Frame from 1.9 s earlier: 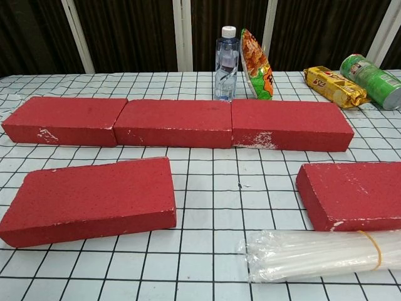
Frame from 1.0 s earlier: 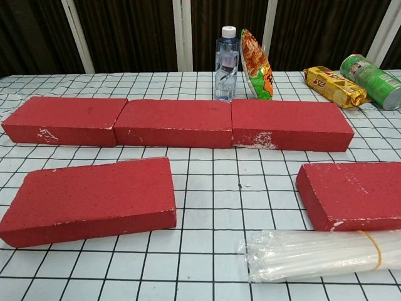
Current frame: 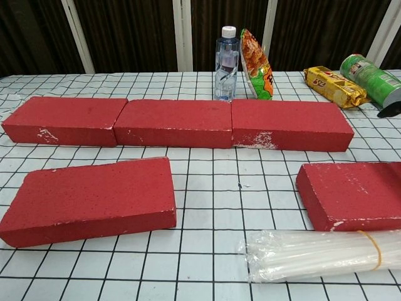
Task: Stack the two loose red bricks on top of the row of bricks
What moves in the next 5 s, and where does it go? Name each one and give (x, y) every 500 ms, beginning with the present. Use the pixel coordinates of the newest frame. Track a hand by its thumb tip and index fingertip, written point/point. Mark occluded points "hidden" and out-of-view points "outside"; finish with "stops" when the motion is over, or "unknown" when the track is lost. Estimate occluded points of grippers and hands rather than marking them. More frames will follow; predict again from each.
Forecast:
red brick with chipped edges: (383, 196) (383, 196) (383, 196) (383, 196) (383, 194) (381, 181) (373, 141) (309, 111) (258, 103) (235, 102) (225, 100)
right robot hand: (400, 179)/(378, 116) (400, 204)/(360, 139) (400, 216)/(362, 150) (400, 221)/(360, 155) (400, 223)/(359, 160) (400, 208)/(356, 149) (394, 161)/(346, 109) (319, 123)/(289, 81) (263, 111)/(246, 77) (239, 111)/(228, 79) (228, 108)/(219, 76)

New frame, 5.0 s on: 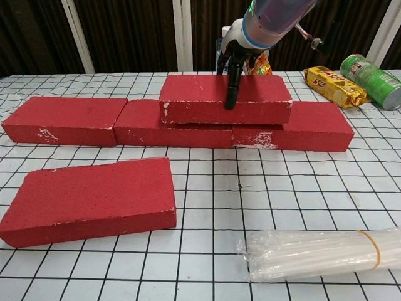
right robot hand: (228, 108)/(219, 76) (227, 106)/(219, 74) (229, 108)/(220, 77) (231, 111)/(221, 79) (231, 112)/(222, 80) (231, 112)/(220, 80) (231, 93)/(220, 53) outside outside outside outside

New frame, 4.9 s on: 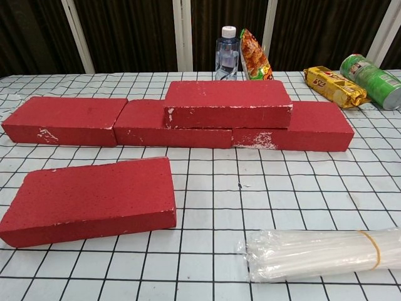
red brick: (92, 201) (92, 201) (92, 201) (92, 201) (91, 202) (76, 177) (55, 130) (56, 88) (69, 73) (84, 85) (96, 95)
left robot hand: outside (42, 214)/(93, 141) (53, 223)/(102, 152) (59, 230)/(106, 161) (61, 230)/(106, 165) (50, 204)/(92, 141) (24, 150)/(75, 97) (22, 102)/(75, 60) (39, 85)/(86, 47) (56, 95)/(99, 61) (70, 104)/(112, 72)

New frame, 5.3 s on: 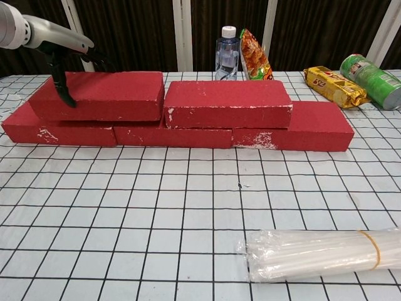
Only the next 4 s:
red brick: (99, 97) (102, 98) (104, 98) (106, 101) (106, 103) (107, 103) stops
left robot hand: (74, 105)/(115, 73) (78, 107)/(118, 75) (80, 108)/(120, 76) (82, 110)/(122, 78) (82, 112)/(122, 80) (83, 112)/(123, 81) (85, 113)/(125, 81) (85, 115)/(126, 81) (82, 109)/(124, 74)

